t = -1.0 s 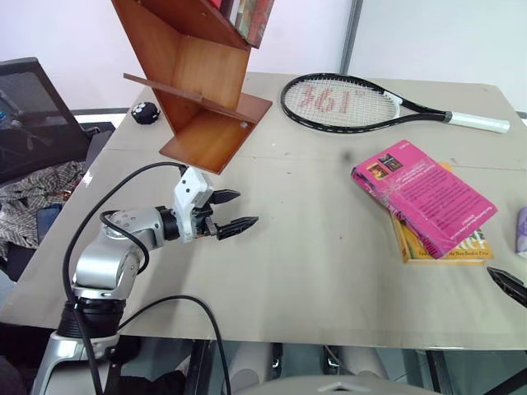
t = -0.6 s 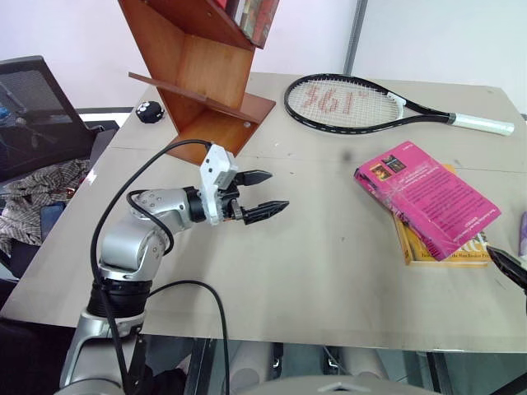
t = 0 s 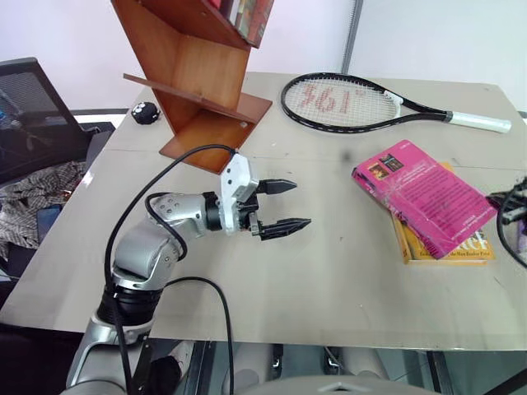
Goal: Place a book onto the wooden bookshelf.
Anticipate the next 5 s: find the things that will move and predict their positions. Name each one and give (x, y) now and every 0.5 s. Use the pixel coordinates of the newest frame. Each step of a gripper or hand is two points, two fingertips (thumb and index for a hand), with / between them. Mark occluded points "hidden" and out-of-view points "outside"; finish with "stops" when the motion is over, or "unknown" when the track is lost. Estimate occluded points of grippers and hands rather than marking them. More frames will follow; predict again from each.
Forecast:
pink paperback book: (423, 197) (423, 197) (404, 196) (367, 202) (372, 204) (372, 204) (372, 204) (372, 203) (329, 140) (357, 80) (247, 60)
yellow paperback book: (438, 213) (438, 213) (418, 211) (384, 218) (390, 220) stops
left gripper: (297, 185)/(311, 221) (296, 192)/(313, 231) (284, 193)/(301, 233) (265, 203)/(279, 242) (258, 202)/(272, 236) (270, 199)/(283, 220) (337, 200)/(335, 214) (347, 194)/(344, 207) (313, 140)/(311, 152) (333, 76)/(331, 92) (233, 49)/(228, 67)
right gripper: (484, 196)/(486, 199) (477, 170)/(480, 177) (458, 198)/(460, 204) (422, 207)/(426, 213) (462, 188)/(445, 208) (495, 238)/(460, 289) (511, 247)/(470, 298) (510, 245)/(469, 296) (494, 204)/(451, 251) (487, 162)/(450, 202) (450, 150)/(421, 193)
human hand: outside (25, 103)/(76, 62) (16, 156)/(40, 115) outside outside outside outside outside outside outside outside

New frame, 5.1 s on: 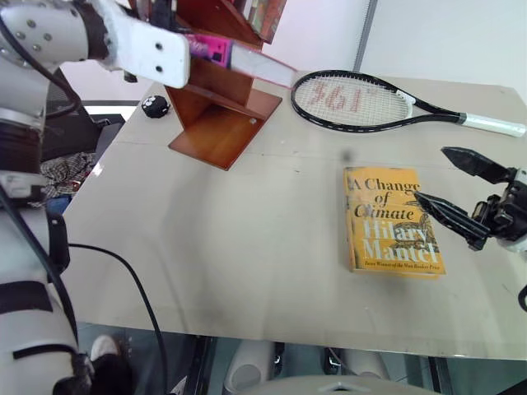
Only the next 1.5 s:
pink paperback book: (217, 58) (205, 76) (202, 77) (194, 78)
left gripper: (206, 45)/(201, 63) (214, 68)/(208, 84) (244, 97)/(242, 126) (275, 133)/(280, 177)
right gripper: (441, 149)/(413, 193) (450, 144)/(413, 197) (469, 136)/(432, 187) (489, 128)/(451, 176)

